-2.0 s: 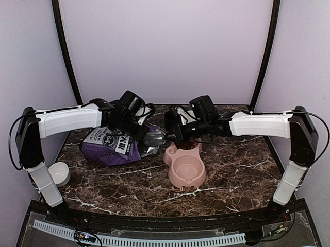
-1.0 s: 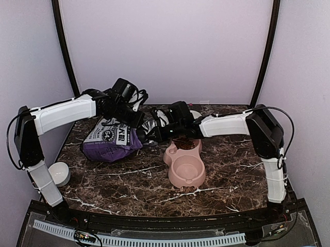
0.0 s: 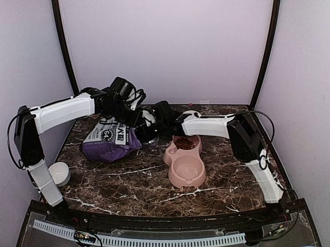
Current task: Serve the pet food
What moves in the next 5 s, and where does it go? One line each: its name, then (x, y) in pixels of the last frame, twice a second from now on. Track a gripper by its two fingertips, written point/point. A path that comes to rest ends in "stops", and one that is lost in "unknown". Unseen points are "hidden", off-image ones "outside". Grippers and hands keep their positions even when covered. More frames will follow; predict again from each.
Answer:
metal scoop: hidden hidden hidden hidden (139, 138) (142, 136) (143, 134) (145, 137) (148, 136) (152, 134) (159, 133)
robot's left gripper: (141, 123)/(142, 123) (139, 129)/(140, 129) (139, 131)/(140, 131) (139, 128)/(139, 128) (139, 127)/(139, 128) (138, 126)/(138, 126) (137, 125)/(137, 125) (137, 124)/(137, 124) stops
robot's right gripper: (137, 136)/(139, 135) (135, 146)/(136, 146) (135, 150)/(136, 150) (140, 145)/(141, 144) (145, 141)/(147, 141) (148, 134)/(149, 135) (149, 133)/(150, 134) (153, 137)/(154, 138) (158, 135)/(159, 136) (163, 134)/(164, 135) (172, 133)/(172, 134)

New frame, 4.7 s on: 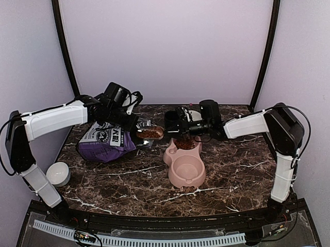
metal scoop: (154, 133) (161, 133) (169, 134) (179, 137) (186, 142) (192, 146) (194, 149) (197, 155) (196, 158) (193, 161) (188, 161)
robot's right gripper: (165, 133)/(166, 134) (174, 133)/(174, 134) (182, 134)/(183, 136) (192, 139)/(192, 140) (198, 145)/(198, 146) (204, 147)/(204, 148) (206, 149)/(206, 150) (209, 155)/(209, 156) (209, 159)/(210, 160) (205, 160)/(206, 161) (199, 159)/(200, 160)

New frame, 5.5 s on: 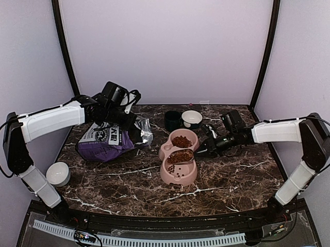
metal scoop: (184, 156) (187, 158) (188, 156) (191, 156) (196, 156) (200, 157) (200, 155) (197, 147) (194, 139) (176, 133) (159, 129)
robot's right gripper: (194, 154)/(195, 155) (197, 156)/(198, 157) (199, 155)/(200, 155) (202, 154)/(203, 154) (207, 153)/(208, 153) (211, 155)/(212, 155) (213, 155)/(214, 155) (212, 152)/(213, 152) (204, 140)/(205, 140) (186, 134)/(187, 134) (168, 129)/(170, 129)

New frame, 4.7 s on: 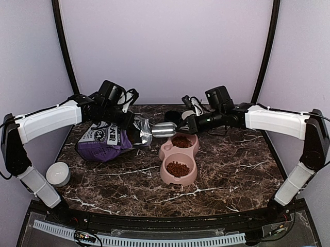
metal scoop: (167, 130) (153, 129) (142, 133) (136, 136) hidden hidden hidden (138, 137) (140, 136) (141, 132) (143, 129)
robot's left gripper: (134, 121)/(134, 121) (134, 122)/(134, 122) (136, 124)/(136, 124) (139, 123)/(139, 124) (138, 124)/(139, 124) (138, 127)/(139, 127) (138, 126)/(139, 126) (138, 125)/(138, 125) (138, 123)/(138, 123) (136, 121)/(136, 121) (134, 119)/(135, 119)
robot's right gripper: (177, 130)/(178, 130) (162, 129)/(163, 128) (149, 137)/(150, 136) (141, 138)/(142, 137) (138, 140)/(139, 139) (136, 146)/(137, 145) (136, 147)/(137, 147) (140, 143)/(141, 144) (145, 137)/(146, 138) (148, 133)/(149, 133) (153, 130)/(153, 131)

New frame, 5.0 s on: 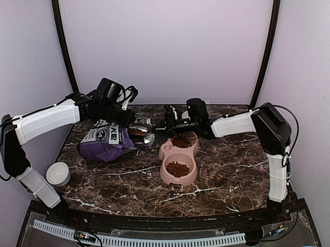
metal scoop: (143, 129) (145, 127) (149, 129) (162, 135) (176, 136) (187, 137) (193, 143) (196, 145) (196, 144) stops
robot's right gripper: (153, 130)/(154, 131) (156, 128)/(157, 129) (162, 130)/(163, 132) (175, 135)/(176, 136) (188, 136)/(189, 137) (198, 137)/(199, 138) (205, 142)/(206, 142) (208, 144)/(209, 144) (208, 142)/(209, 143) stops

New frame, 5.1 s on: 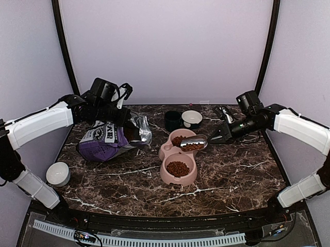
metal scoop: (197, 143) (199, 142) (201, 139) (203, 135) (201, 137) (198, 138) (213, 122) (225, 119) (223, 127) stops
robot's right gripper: (209, 141)/(210, 141) (210, 140)/(211, 140) (212, 138)/(213, 139) (214, 134)/(215, 134) (209, 141)/(211, 141) (203, 145)/(204, 145) (219, 124)/(221, 124) (232, 120)/(233, 121) (228, 128)/(229, 129) (227, 129)/(228, 130) (226, 134)/(228, 136)

